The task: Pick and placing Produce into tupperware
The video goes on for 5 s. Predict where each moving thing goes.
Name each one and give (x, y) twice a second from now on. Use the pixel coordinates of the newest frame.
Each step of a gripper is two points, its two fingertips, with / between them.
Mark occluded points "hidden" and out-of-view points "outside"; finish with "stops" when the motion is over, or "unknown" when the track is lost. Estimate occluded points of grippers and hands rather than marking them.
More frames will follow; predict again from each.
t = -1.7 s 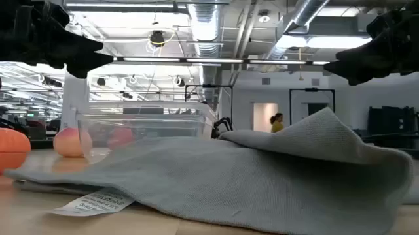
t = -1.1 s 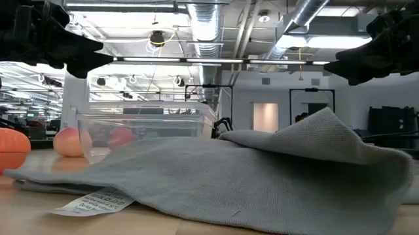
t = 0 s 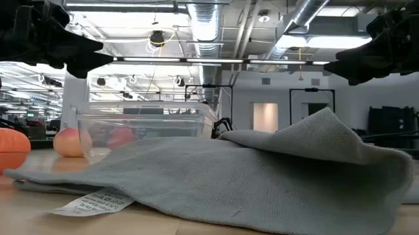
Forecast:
robot's left gripper: (113, 61)/(103, 50) (113, 61)/(103, 50) (113, 61)/(103, 48) (113, 69)/(110, 43) (114, 69)/(113, 47) (114, 70)/(113, 49) (114, 70)/(113, 50) (114, 67)/(110, 44) (104, 62)/(93, 30) (92, 53)/(78, 30) (79, 72)/(75, 49)
robot's right gripper: (336, 58)/(324, 69) (336, 58)/(324, 69) (336, 58)/(324, 69) (336, 59)/(324, 68) (333, 42)/(326, 70) (325, 48)/(323, 75) (324, 59)/(323, 83) (323, 37)/(319, 63) (313, 15)/(305, 44) (284, 2)/(281, 27) outside/(308, 23)

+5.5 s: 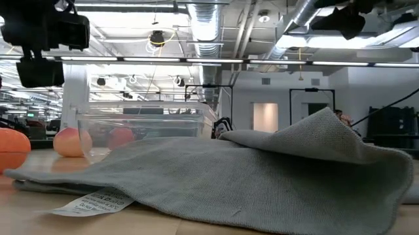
robot's left gripper: (49, 83)/(41, 48) (17, 74)/(3, 28) outside outside (7, 113)/outside (35, 116)/outside (40, 122)/outside (48, 126)/outside (36, 138)/outside (42, 137)/outside (40, 142)/outside
robot's right gripper: (315, 8)/(312, 29) (322, 7)/(318, 28) (322, 6)/(318, 27) (324, 9)/(320, 30) (324, 9)/(320, 30) (324, 9)/(320, 30) (325, 11)/(321, 31) stops

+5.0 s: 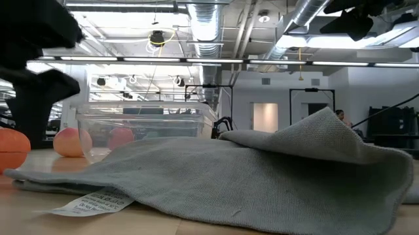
orange toy pumpkin: (7, 151) (7, 151) (7, 151) (9, 151) (9, 145) (8, 119) (21, 69) (63, 51) (115, 62) (146, 77) (160, 98)
robot's left gripper: (39, 146)/outside (36, 172)/outside (23, 170)/outside (15, 171)/outside (13, 165)/outside (29, 137)/outside (27, 93)/outside (90, 70)/(71, 49) (125, 81)/(120, 70) (152, 97)/(149, 87) (167, 109)/(166, 100)

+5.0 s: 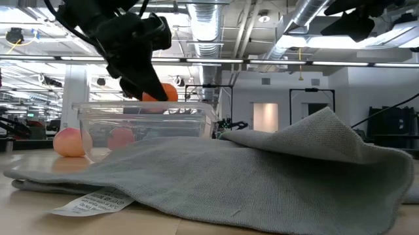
orange toy pumpkin: (160, 98) (164, 116) (165, 143) stops
robot's left gripper: (167, 109)/(166, 100) (171, 106)/(167, 99) (171, 107)/(165, 100) (171, 107)/(167, 100) (168, 91)/(162, 78) (146, 58)/(141, 40) (116, 55)/(109, 36) (95, 51)/(88, 33) (83, 49)/(75, 31) (80, 52)/(71, 34) (76, 54)/(67, 37)
robot's right gripper: (325, 15)/(322, 35) (325, 16)/(322, 35) (325, 16)/(322, 35) (326, 19)/(323, 38) (340, 25)/(336, 46) (344, 35)/(340, 57) (348, 29)/(346, 52) (343, 49)/(345, 74) (339, 57)/(342, 83) (339, 65)/(350, 95) (326, 78)/(343, 98)

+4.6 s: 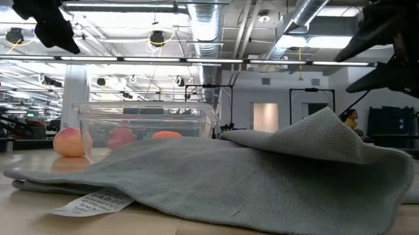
robot's left gripper: (79, 52)/(70, 35) (75, 54)/(65, 37) (72, 56)/(62, 39) (68, 56)/(55, 38) (65, 42)/(51, 19) (58, 51)/(45, 32) (52, 53)/(36, 34) (52, 53)/(37, 34) (53, 54)/(38, 34) stops
robot's right gripper: (334, 61)/(346, 91) (323, 80)/(341, 99) (314, 89)/(337, 104) (314, 90)/(340, 103) (314, 86)/(344, 98) (300, 103)/(331, 110) (300, 117)/(328, 119) (293, 81)/(318, 90) (292, 63)/(313, 78) (298, 85)/(318, 95) (313, 103)/(333, 108)

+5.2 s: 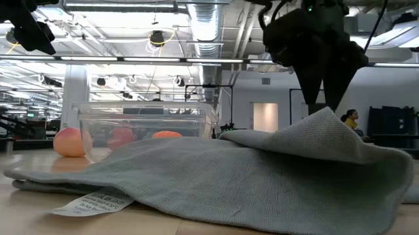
robot's right gripper: (311, 104)/(333, 110) (302, 107)/(333, 112) (306, 127)/(335, 127) (308, 143)/(336, 139) (312, 143)/(336, 139) (317, 150)/(341, 145) (315, 157)/(339, 152) (315, 157)/(335, 153) (318, 156)/(336, 153) (319, 156)/(335, 153) (324, 151)/(340, 148)

